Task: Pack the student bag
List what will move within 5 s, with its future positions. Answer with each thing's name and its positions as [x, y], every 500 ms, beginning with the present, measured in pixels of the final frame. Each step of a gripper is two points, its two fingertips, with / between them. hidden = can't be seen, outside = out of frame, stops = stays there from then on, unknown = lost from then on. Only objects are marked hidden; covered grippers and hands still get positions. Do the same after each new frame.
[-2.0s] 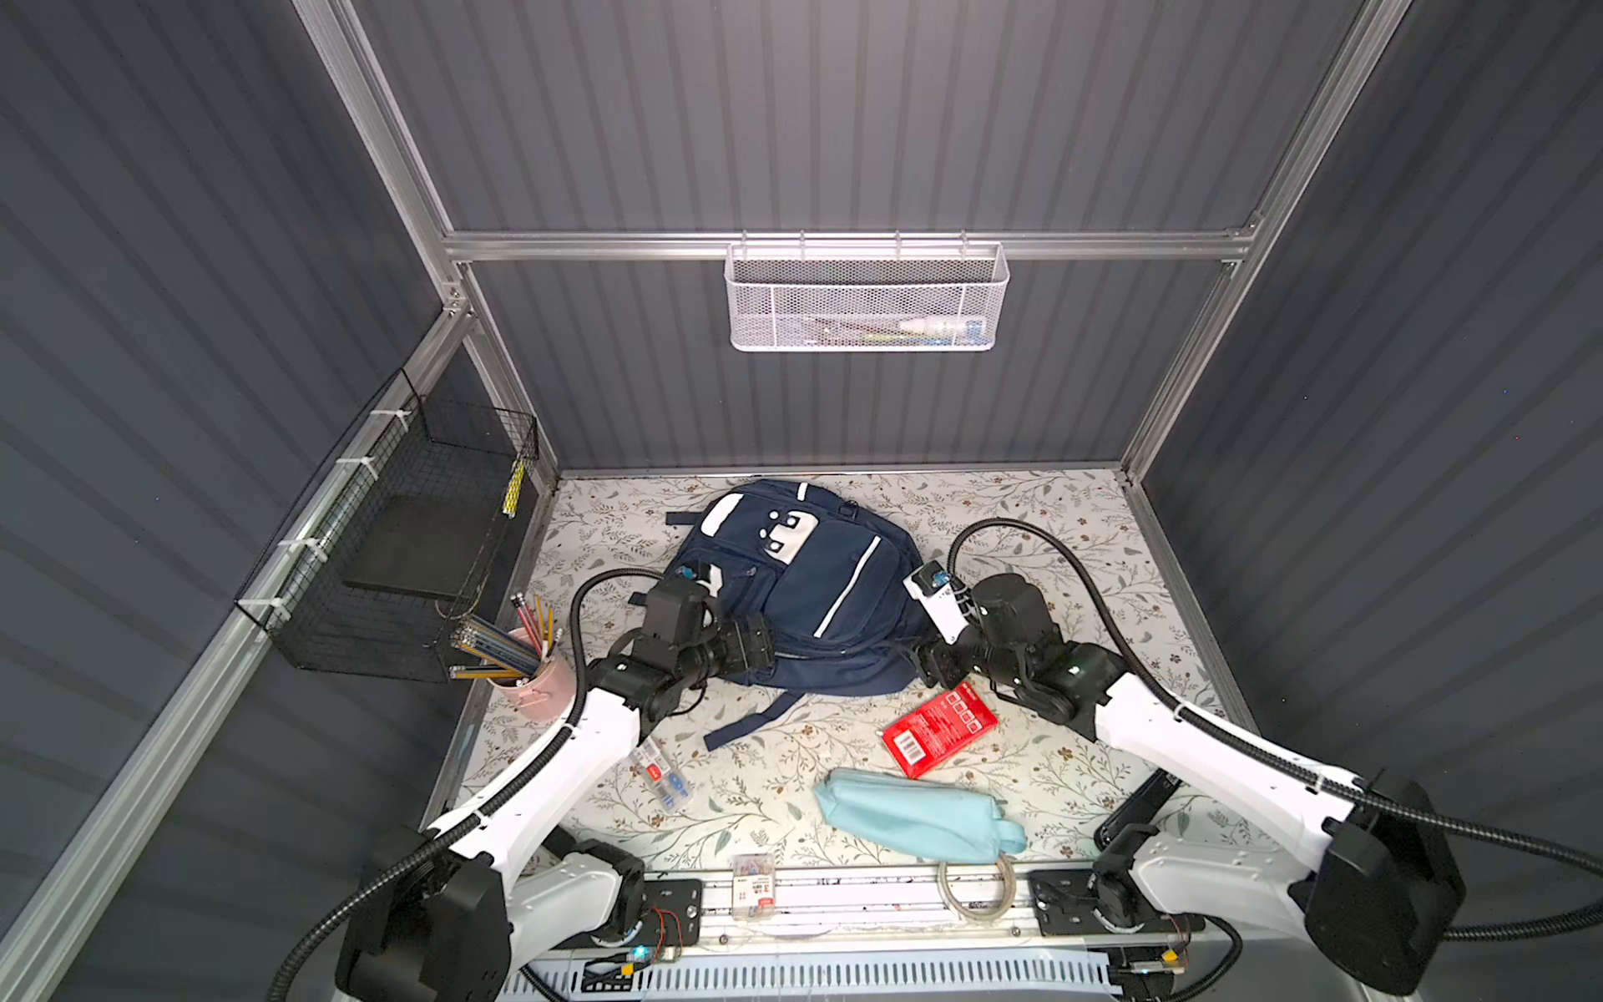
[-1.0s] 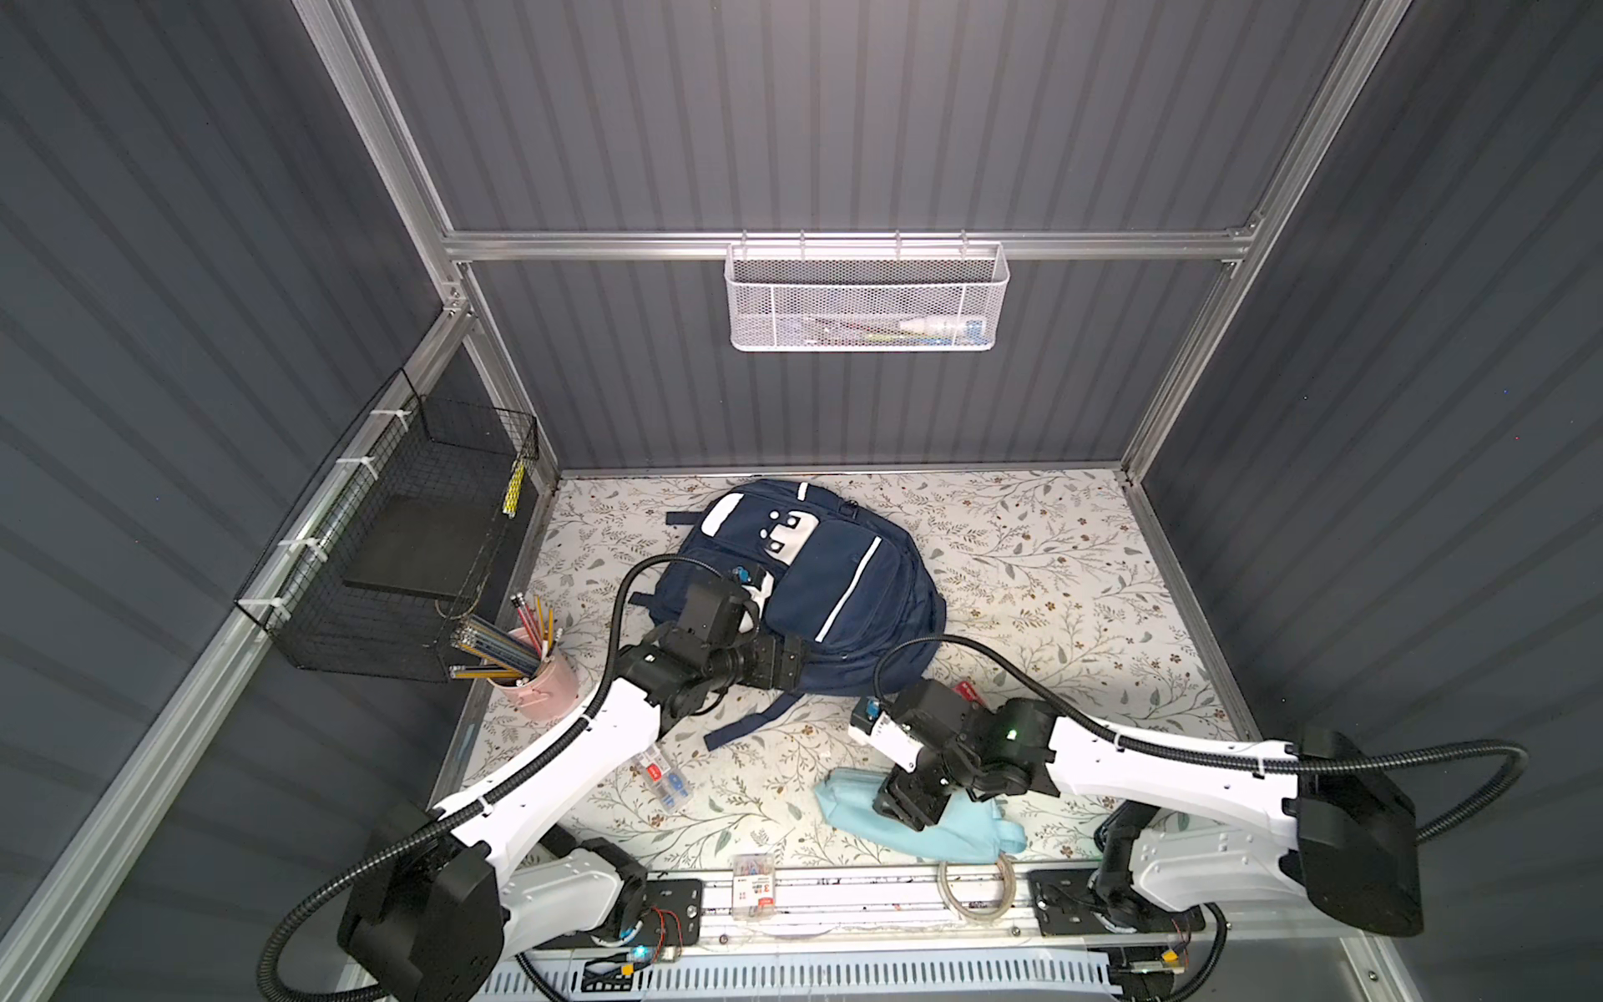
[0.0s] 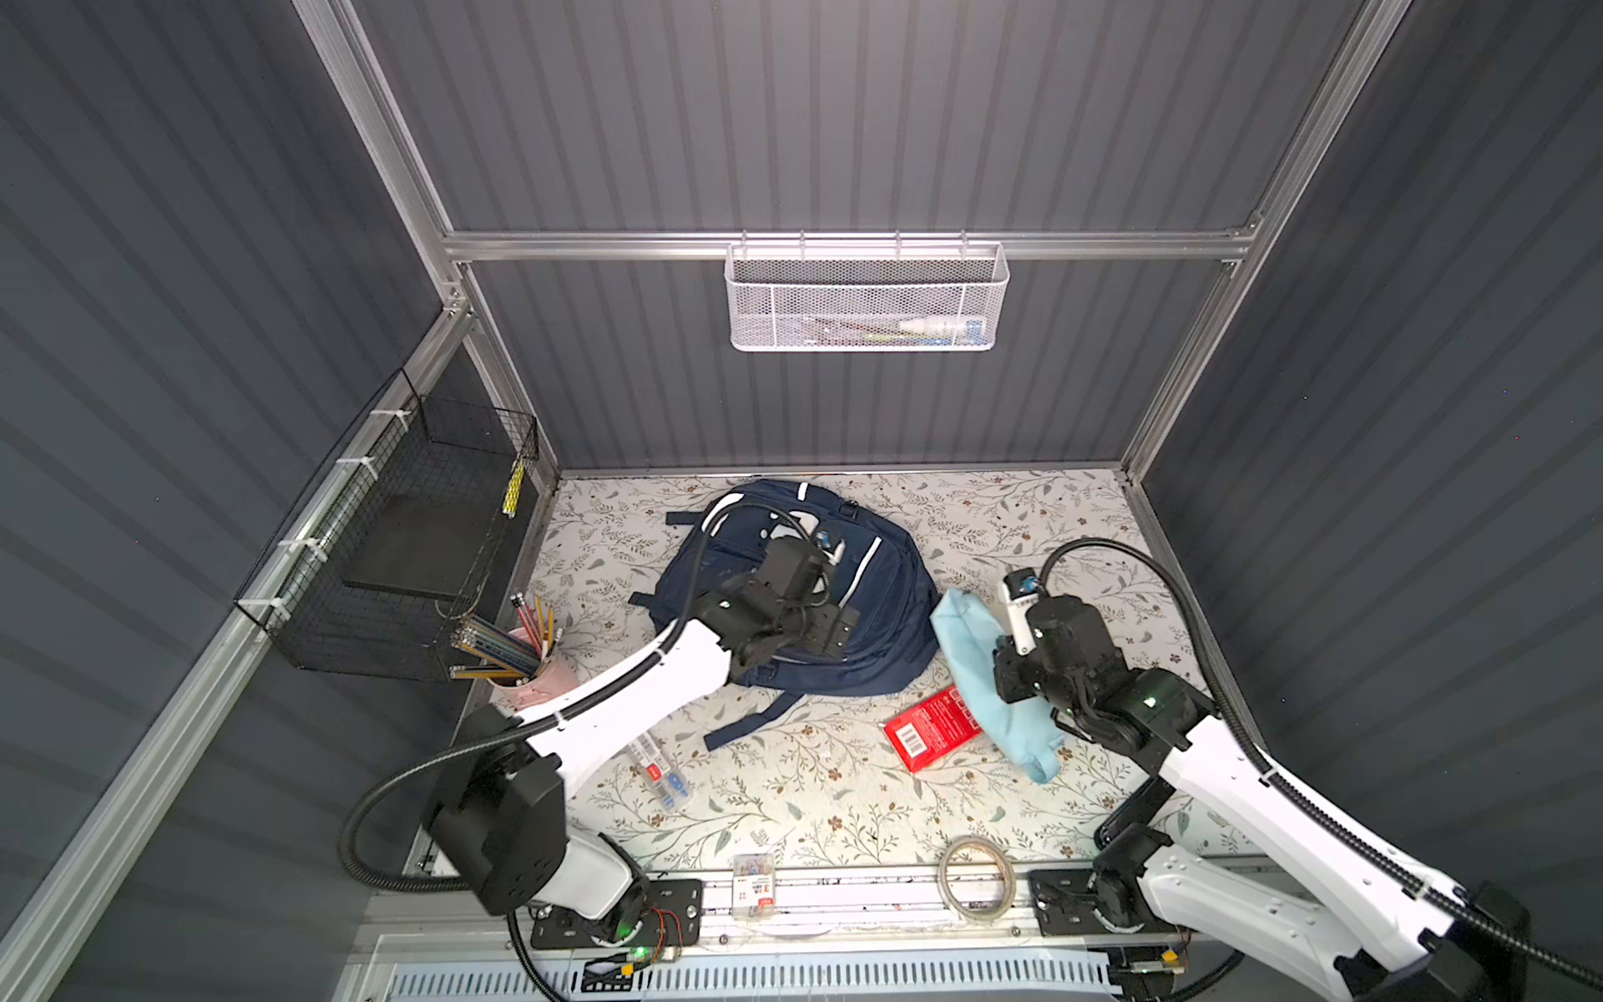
light blue pencil pouch: [994, 681] [1002, 661] [903, 624] [829, 601] hidden hidden hidden hidden hidden hidden hidden
flat red box: [939, 726] [939, 726] [939, 726] [939, 726] [939, 726] [939, 726] [939, 726] [939, 724] [935, 720] [942, 719] [960, 695]
robot's left gripper: [790, 590]/[847, 619] [847, 601]/[863, 615] [813, 540]/[814, 540] [819, 538]/[820, 539] [803, 535]/[804, 535] [817, 566]/[818, 566] [825, 591]/[883, 617] [897, 682]/[930, 700] [907, 709]/[931, 720] [919, 714]/[926, 716] [918, 713]/[943, 719]
robot's right gripper: [997, 642]/[997, 642] [1014, 623]/[1014, 623] [916, 595]/[916, 595] [807, 537]/[807, 537] [773, 521]/[787, 533] [853, 555]/[882, 568] [943, 653]/[995, 661] [948, 727]/[993, 754] [939, 697]/[967, 726] [941, 709]/[952, 719] [952, 715]/[953, 716]

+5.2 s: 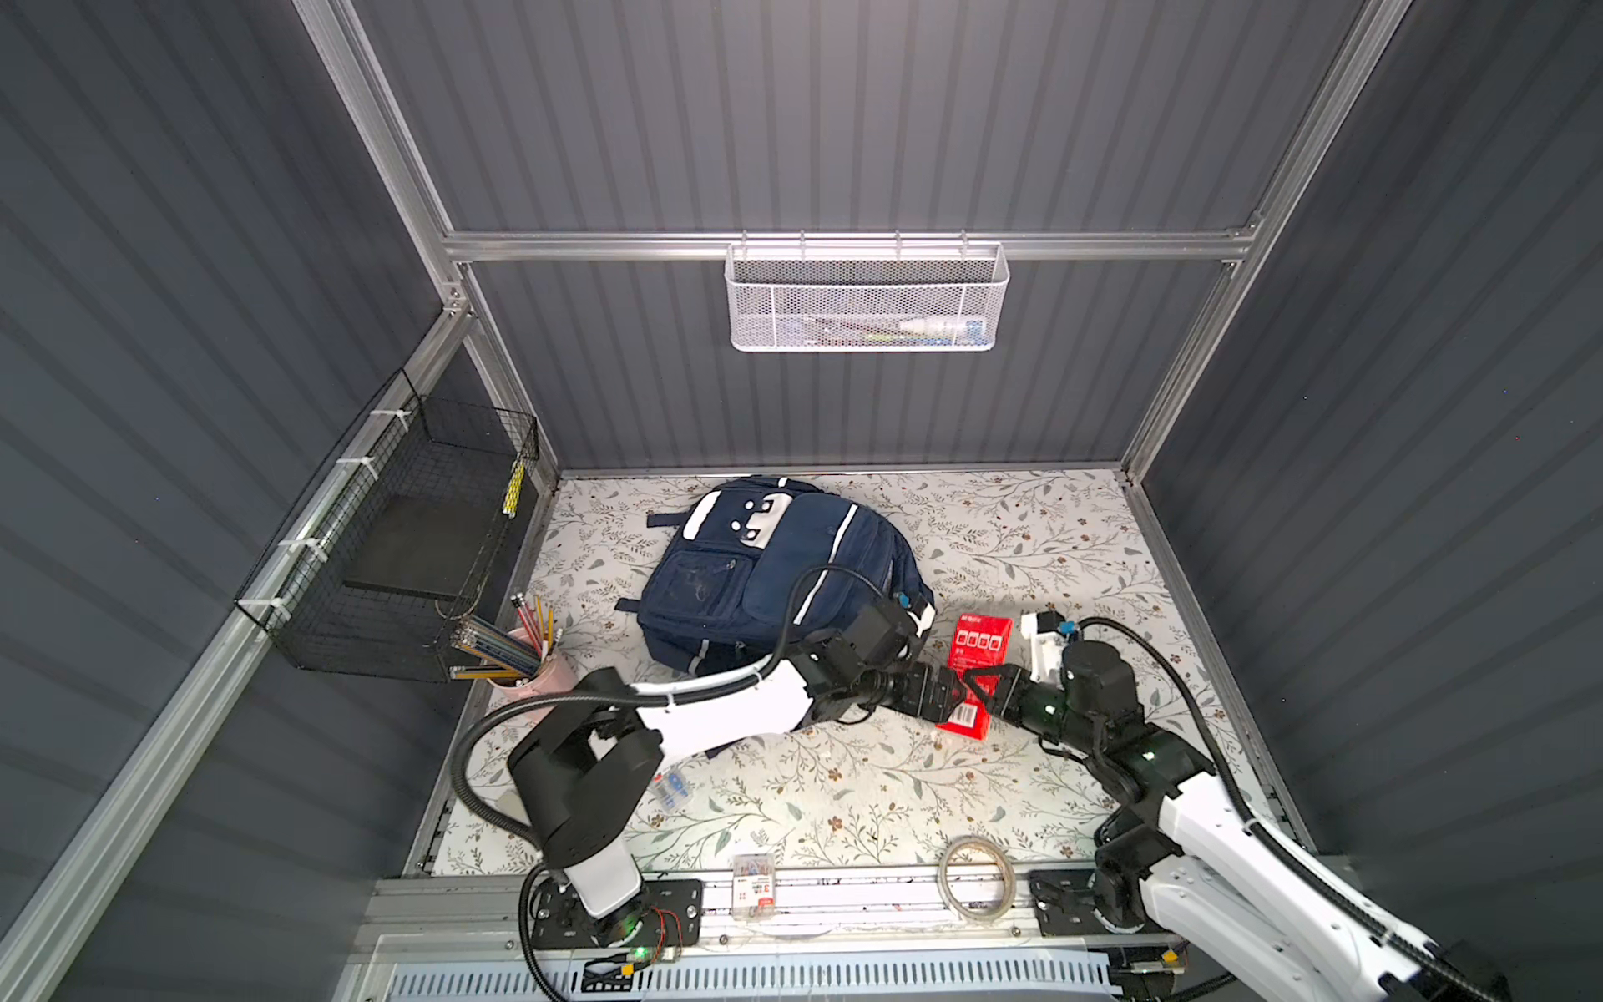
flat red box: [972, 674] [972, 624] [918, 591] [857, 566] hidden hidden hidden hidden hidden hidden hidden
robot's left gripper: [909, 678]/[963, 694] [819, 548]/[878, 570] [824, 550]/[825, 551] [816, 536]/[818, 537] [834, 539]/[836, 539] [842, 558]/[844, 559] [796, 579]/[855, 587] [656, 653]/[719, 636] [625, 752]/[681, 712] [650, 775]/[685, 755] [735, 749]/[762, 734]
robot's right gripper: [967, 676]/[968, 677] [966, 624]/[968, 625] [936, 617]/[938, 618] [845, 554]/[846, 555] [786, 550]/[787, 551] [852, 567]/[868, 585] [890, 607]/[926, 618] [752, 734]/[796, 703] [719, 783]/[757, 739] [766, 739]/[809, 708] [774, 745]/[816, 717]

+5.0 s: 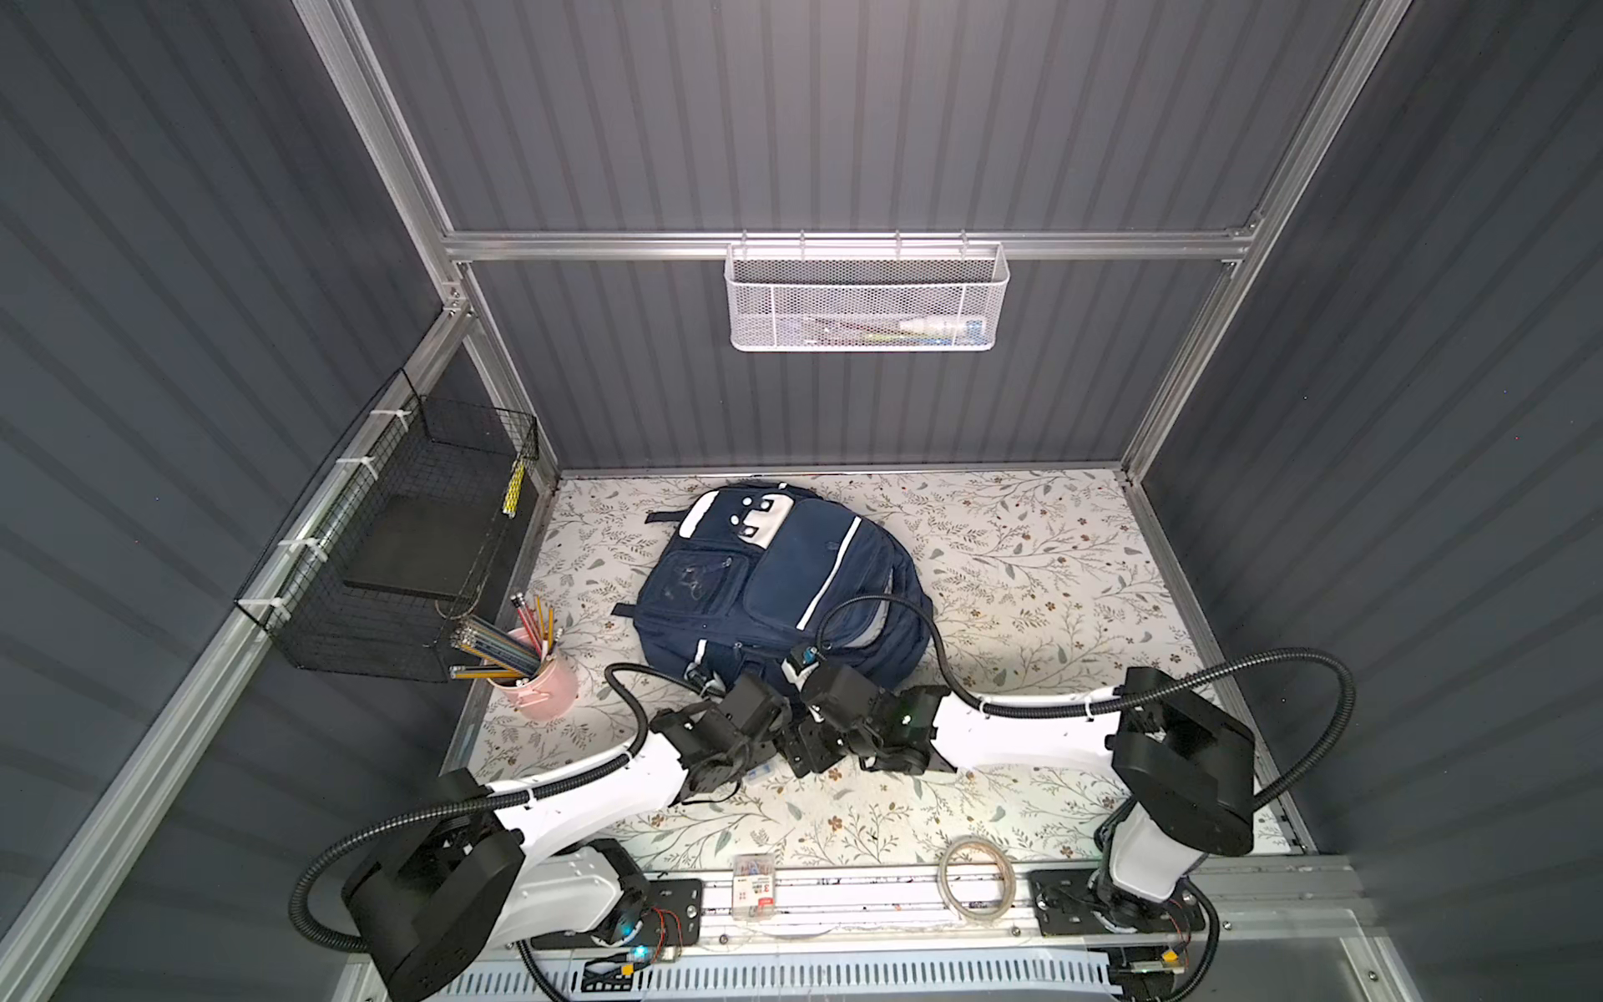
small clear case with red and blue contents: hidden [754, 746] [756, 751] [769, 756] [836, 700] [855, 650] [859, 604] hidden hidden hidden hidden
robot's left gripper: [735, 749]/[762, 734] [690, 729]/[730, 700] [650, 699]/[693, 676] [630, 683]/[678, 657] [700, 637]/[761, 631] [812, 569]/[868, 598] [838, 544]/[839, 545] [834, 534]/[835, 534] [844, 554]/[845, 554] [817, 583]/[874, 584] [704, 624]/[743, 600]
robot's right gripper: [774, 745]/[816, 717] [749, 744]/[789, 716] [722, 743]/[760, 718] [724, 732]/[746, 717] [776, 660]/[800, 651] [948, 625]/[971, 628] [919, 601]/[940, 605] [809, 545]/[826, 553] [861, 555]/[887, 573] [874, 596]/[918, 600] [746, 690]/[787, 672]

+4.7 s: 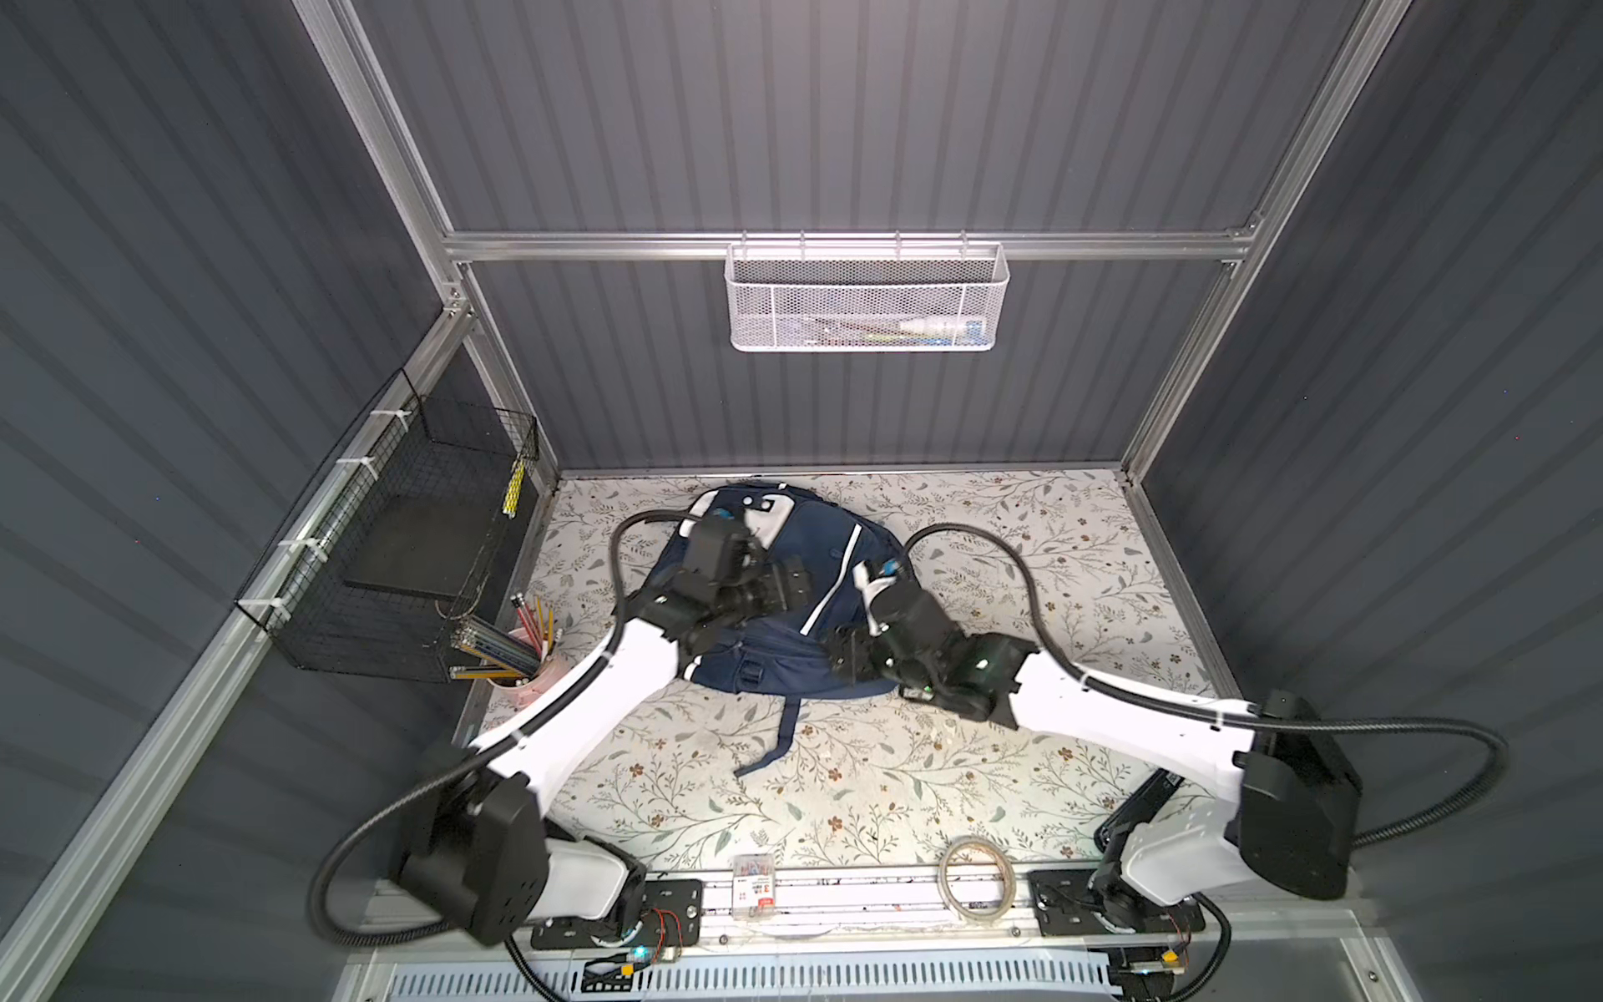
robot's left gripper: [759, 588]/[815, 576] [703, 643]/[731, 615] [730, 614]/[732, 611] [729, 624]/[732, 620] [734, 628]/[736, 625] [756, 633]/[758, 628] [768, 633]/[769, 631] [758, 647]/[764, 640] [759, 652]/[775, 633] [753, 637]/[754, 635] [744, 644]/[751, 635]
robot's right gripper: [822, 634]/[867, 626] [722, 687]/[761, 669] [723, 656]/[749, 645] [738, 650]/[738, 650] [807, 677]/[812, 675] [754, 649]/[777, 637] [775, 640]/[782, 637] [802, 649]/[803, 649] [790, 660]/[790, 660] [865, 662]/[865, 662] [897, 652]/[897, 652]

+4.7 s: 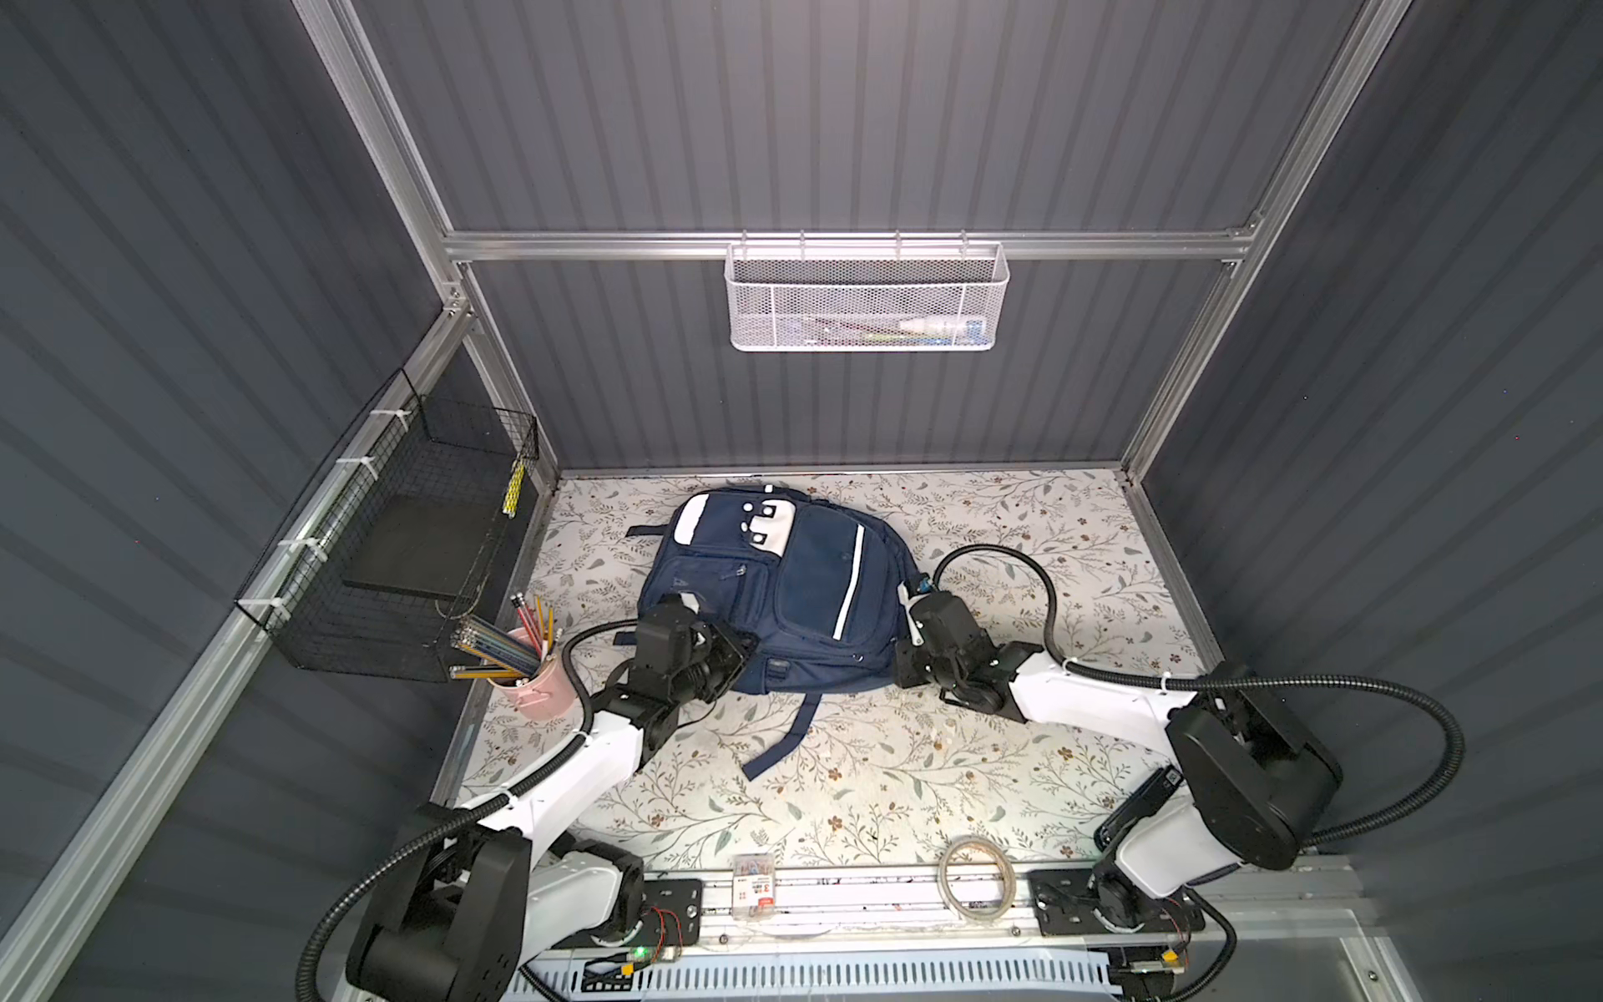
navy blue backpack: [779, 589] [796, 594] [812, 599] [815, 605] [816, 607] [842, 604] stops
robot's left gripper: [752, 638]/[753, 637] [727, 634]/[742, 617] [768, 669]/[786, 649] [794, 661]/[796, 660] [773, 661]/[775, 659] [739, 609]/[758, 595] [787, 670]/[809, 655] [796, 647]/[797, 646] [807, 651]/[808, 650] [885, 661]/[890, 659] [871, 649]/[924, 644]
robot's right gripper: [898, 647]/[898, 647] [874, 676]/[875, 676] [816, 696]/[816, 696] [847, 690]/[847, 689] [926, 642]/[926, 642] [872, 690]/[872, 690] [817, 691]/[818, 691] [886, 663]/[886, 662] [919, 622]/[920, 622] [927, 587]/[927, 587] [946, 589]/[989, 588]

